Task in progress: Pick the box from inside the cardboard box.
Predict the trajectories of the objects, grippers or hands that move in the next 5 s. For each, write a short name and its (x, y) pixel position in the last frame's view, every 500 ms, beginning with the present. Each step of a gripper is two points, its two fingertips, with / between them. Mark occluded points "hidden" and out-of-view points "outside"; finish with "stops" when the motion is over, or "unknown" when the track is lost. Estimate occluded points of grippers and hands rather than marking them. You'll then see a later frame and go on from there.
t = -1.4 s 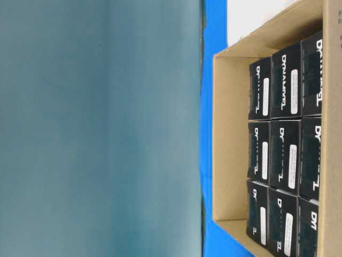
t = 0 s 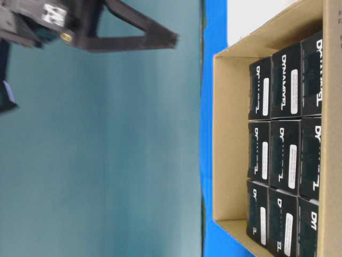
small black Dynamixel box: (275, 89) (275, 89) (275, 89) (275, 89) (274, 89) (266, 90) stops
black robot gripper: (177, 41)/(174, 41) (201, 55)/(197, 55) (225, 70)/(221, 69) (249, 84)/(244, 84) (272, 88)/(267, 87) (269, 87)/(265, 87) (269, 83)/(264, 84) (253, 83)/(245, 90) (266, 80)/(256, 92) (290, 84)/(269, 100) (289, 84)/(270, 98)

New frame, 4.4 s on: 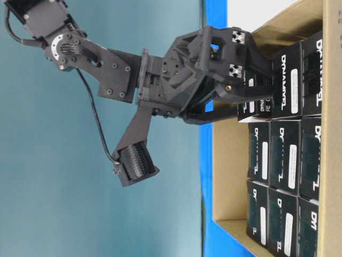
small black Dynamixel box: (263, 90) (263, 89) (263, 89) (261, 91) (207, 93) (111, 67) (134, 23) (176, 8) (214, 9) (238, 9) (251, 9)
black robot gripper: (290, 84)/(269, 101) (289, 84)/(270, 99) (289, 84)/(270, 97) (284, 87)/(268, 95) (224, 92)/(213, 95) (124, 65)/(119, 68) (148, 17)/(139, 23) (191, 0)/(178, 6) (232, 0)/(216, 7) (257, 0)/(240, 9) (270, 0)/(251, 10)

